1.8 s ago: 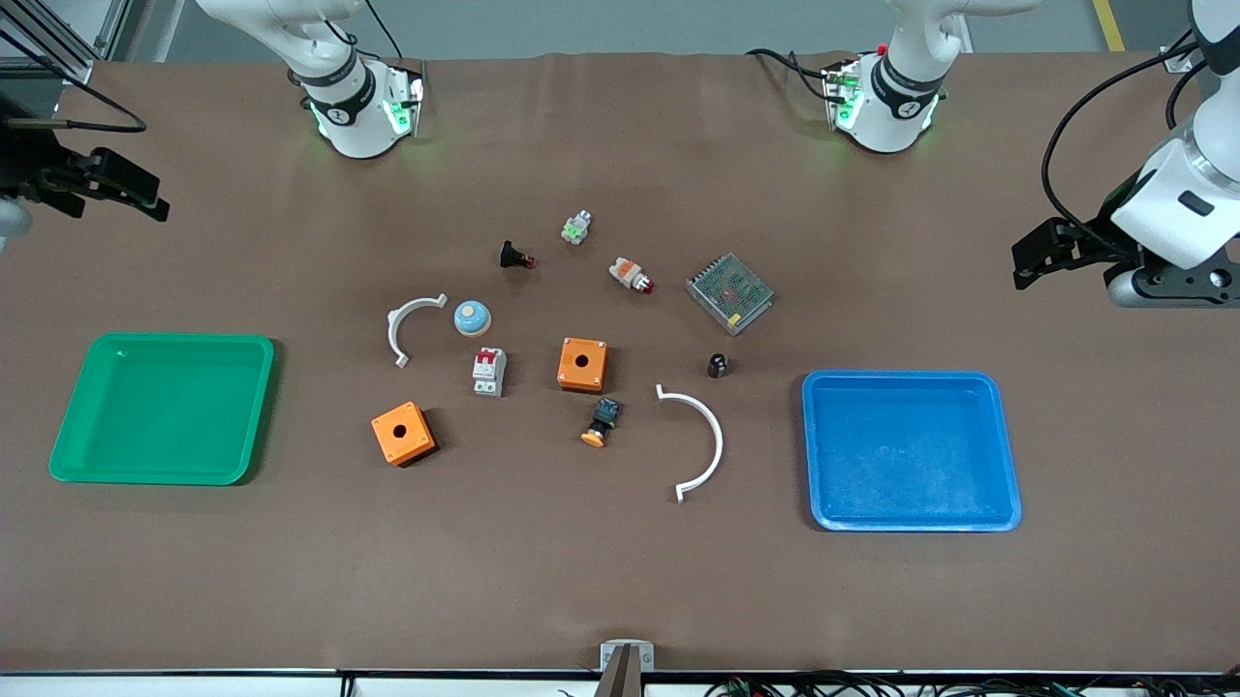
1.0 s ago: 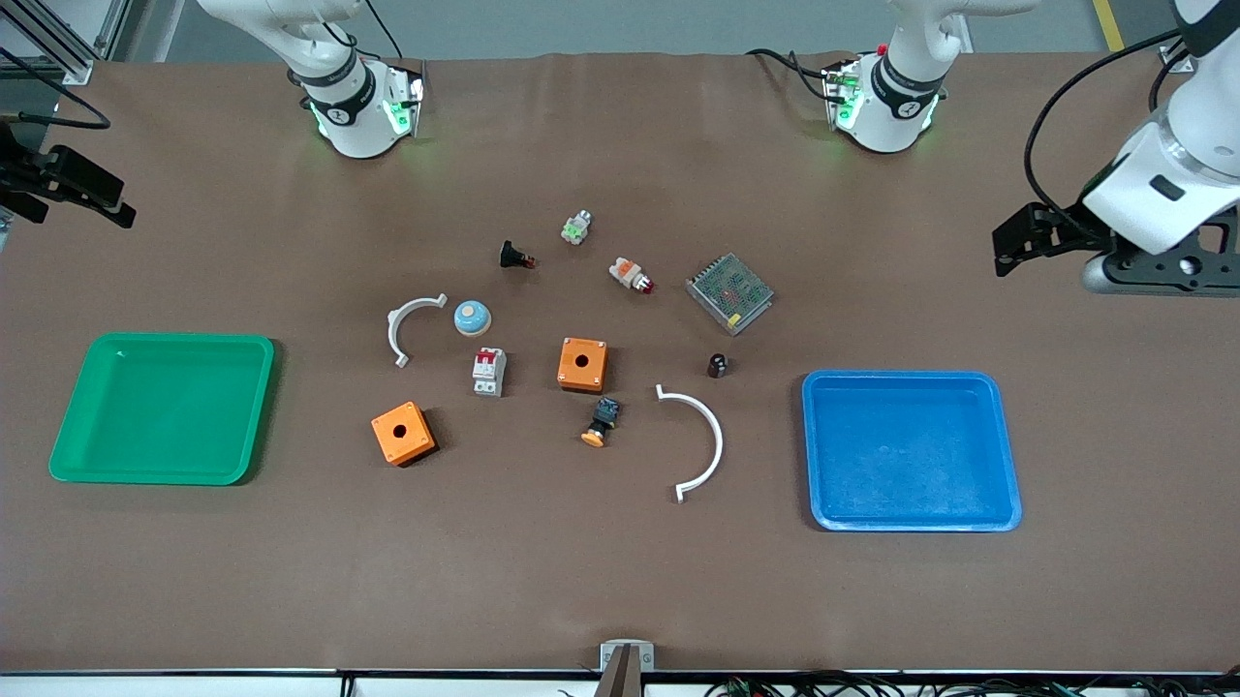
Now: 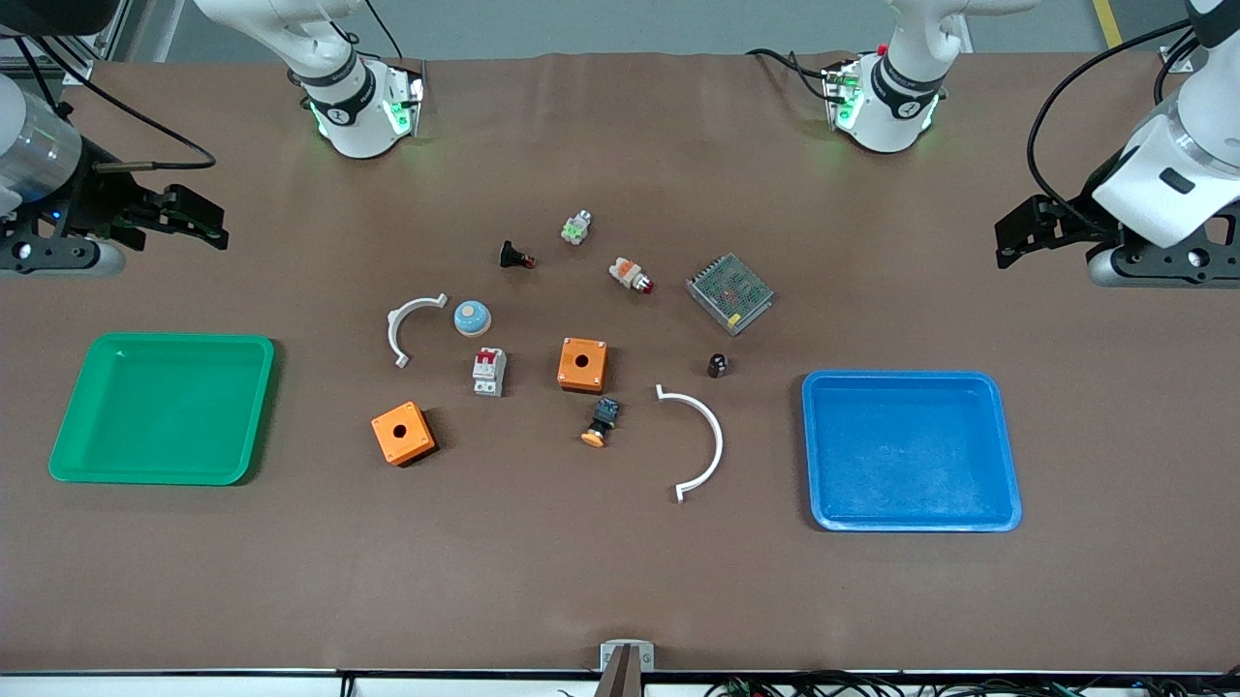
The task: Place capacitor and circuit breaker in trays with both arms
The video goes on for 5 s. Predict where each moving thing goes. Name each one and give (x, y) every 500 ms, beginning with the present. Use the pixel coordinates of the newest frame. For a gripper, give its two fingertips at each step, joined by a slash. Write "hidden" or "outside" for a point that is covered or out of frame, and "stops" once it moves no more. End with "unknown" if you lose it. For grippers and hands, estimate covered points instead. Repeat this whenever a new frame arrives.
white circuit breaker with red switches: (488, 372) (488, 372) (488, 372) (488, 372) (488, 372) (488, 372) (488, 372) (488, 372) (488, 373) (399, 369) (249, 368)
small black capacitor: (717, 364) (717, 364) (717, 364) (717, 364) hidden hidden hidden hidden (750, 374) (798, 382) (858, 392)
robot's left gripper: (1002, 262)/(1085, 264) (918, 270)/(993, 267) (770, 317)/(830, 308) (706, 356)/(747, 345) (697, 373)/(730, 363) (702, 370)/(731, 361) (708, 367)/(726, 362) (711, 375)/(728, 370) (760, 387)/(778, 380) (804, 396)/(823, 388) (857, 403)/(877, 396)
robot's right gripper: (147, 243)/(223, 241) (176, 254)/(250, 252) (317, 294)/(382, 294) (392, 348)/(449, 349) (423, 363)/(477, 364) (461, 366)/(512, 365) (470, 367)/(520, 366) (476, 366)/(513, 365) (482, 367)/(503, 367) (418, 364)/(441, 366) (238, 358)/(262, 363)

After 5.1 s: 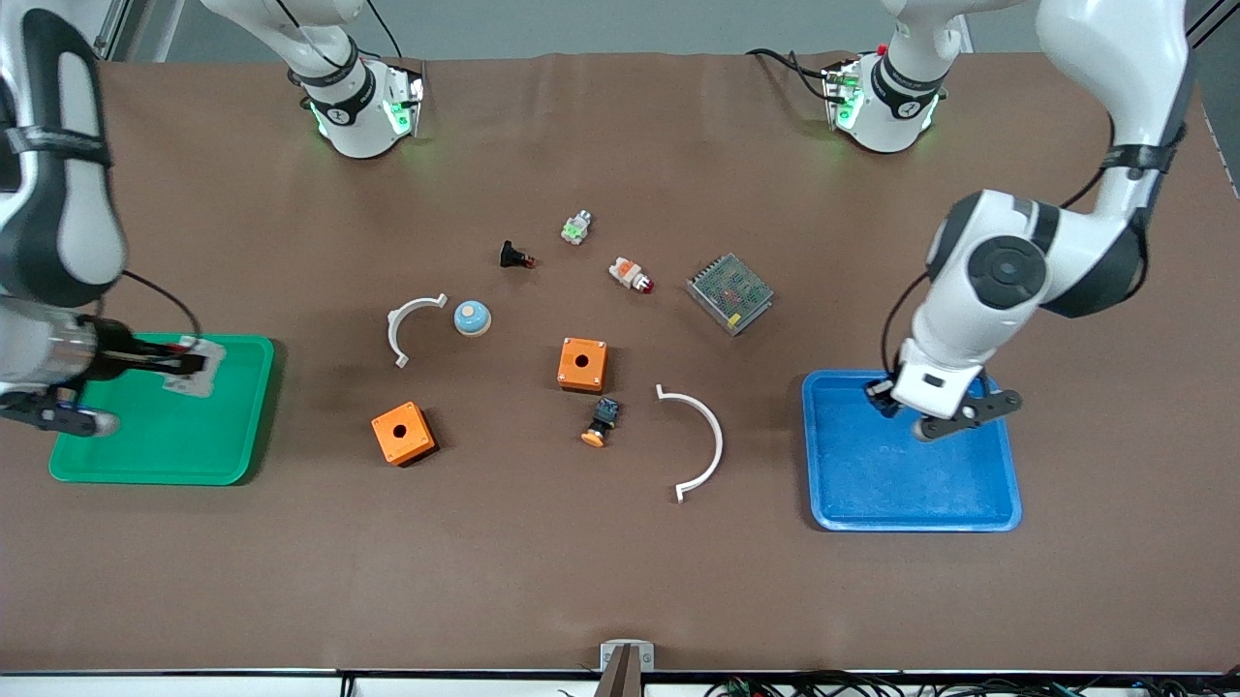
white circuit breaker with red switches: (194, 368) (177, 382) (161, 395) (148, 406) stops
small black capacitor: (878, 395) (891, 416) (904, 438) (915, 455) stops
robot's left gripper: (883, 406)/(903, 399) (942, 426)/(960, 420) (919, 447)/(936, 441) (911, 464)/(957, 449) (963, 424)/(1031, 410) (1013, 347)/(1095, 334) (1038, 314)/(1123, 306) (1060, 271)/(1145, 267) (1039, 243)/(1120, 241) (1046, 241)/(1128, 238) (1060, 243)/(1144, 240)
robot's right gripper: (179, 357)/(203, 362) (90, 377)/(113, 380) (119, 403)/(141, 403) (131, 402)/(152, 403) (135, 400)/(161, 401) (87, 401)/(140, 402) (79, 359)/(145, 361) (88, 291)/(165, 294) (48, 235)/(131, 239) (34, 231)/(119, 235) (25, 229)/(111, 234)

